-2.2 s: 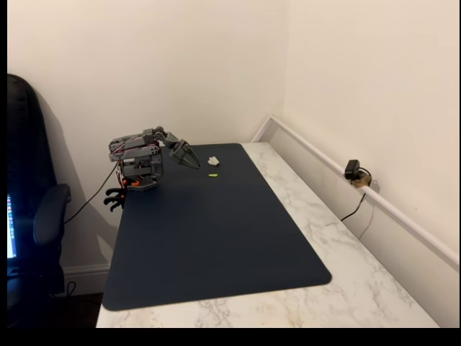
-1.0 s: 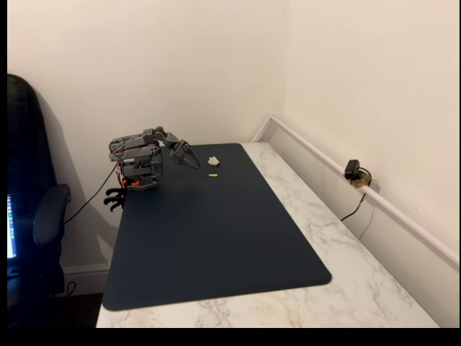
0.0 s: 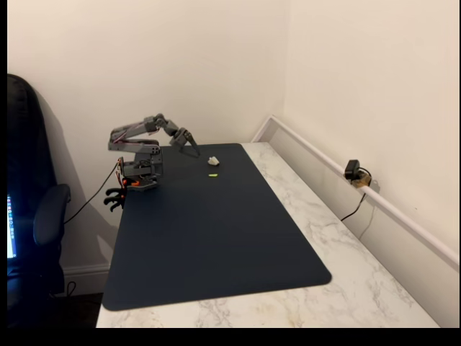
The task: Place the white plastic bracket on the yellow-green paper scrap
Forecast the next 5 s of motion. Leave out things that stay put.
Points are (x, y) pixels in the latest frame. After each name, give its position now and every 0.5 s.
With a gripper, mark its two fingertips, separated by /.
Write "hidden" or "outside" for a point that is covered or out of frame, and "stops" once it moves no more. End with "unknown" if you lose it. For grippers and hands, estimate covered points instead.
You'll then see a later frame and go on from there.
white plastic bracket: (213, 161) (213, 161) (213, 161) (213, 161) (213, 161) (213, 161) (214, 161) (212, 160) (218, 148) (218, 152) (216, 160)
grey robot gripper: (197, 157)/(200, 155) (204, 147)/(207, 145) (206, 151)/(212, 148) (204, 155)/(210, 153) (207, 159)/(214, 155) (211, 162)/(219, 156) (211, 165)/(219, 162) (210, 164)/(216, 160) (216, 152)/(222, 147) (215, 157)/(222, 152) (213, 165)/(220, 160)

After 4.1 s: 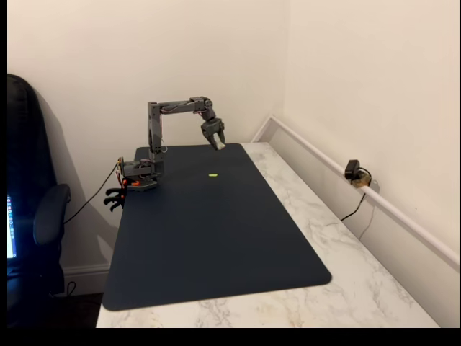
white plastic bracket: (220, 146) (217, 154) (215, 162) (213, 170) (210, 174) stops
grey robot gripper: (218, 150)/(224, 145) (215, 158)/(222, 153) (212, 166)/(220, 162) (209, 173)/(218, 169) (205, 175)/(219, 168) (204, 164)/(214, 159) (204, 154)/(206, 152) (207, 158)/(208, 156) (203, 165)/(205, 162) (199, 166)/(201, 164) (193, 170)/(195, 168)

